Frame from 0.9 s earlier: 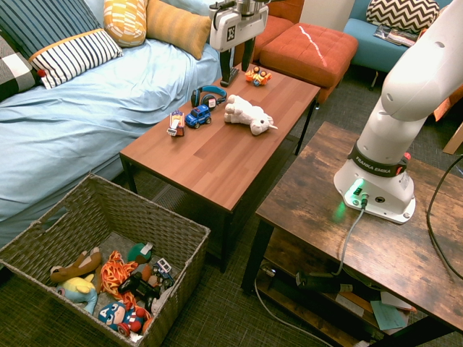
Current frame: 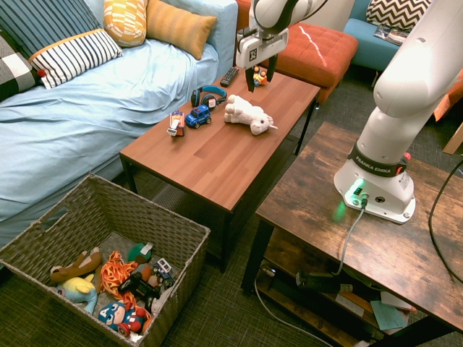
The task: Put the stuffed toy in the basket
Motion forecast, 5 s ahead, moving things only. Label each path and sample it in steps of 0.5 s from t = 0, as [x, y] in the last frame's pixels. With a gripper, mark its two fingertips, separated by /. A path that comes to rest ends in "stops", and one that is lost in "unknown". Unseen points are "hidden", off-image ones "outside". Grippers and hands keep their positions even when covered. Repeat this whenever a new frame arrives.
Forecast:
white stuffed unicorn: [248, 115] [248, 115] [248, 115] [248, 115] [246, 115] [242, 112] [209, 92] [157, 91] [101, 140] [93, 184] [98, 196]
gripper: [267, 84]/[252, 93] [264, 99]/[248, 108] [258, 113]/[243, 120] [258, 119]/[242, 126] [256, 122]/[244, 128] [250, 122]/[244, 124] [220, 100]/[218, 101] [167, 92]/[164, 94] [112, 141]/[109, 144] [100, 190]/[97, 194] [106, 196]/[101, 202]

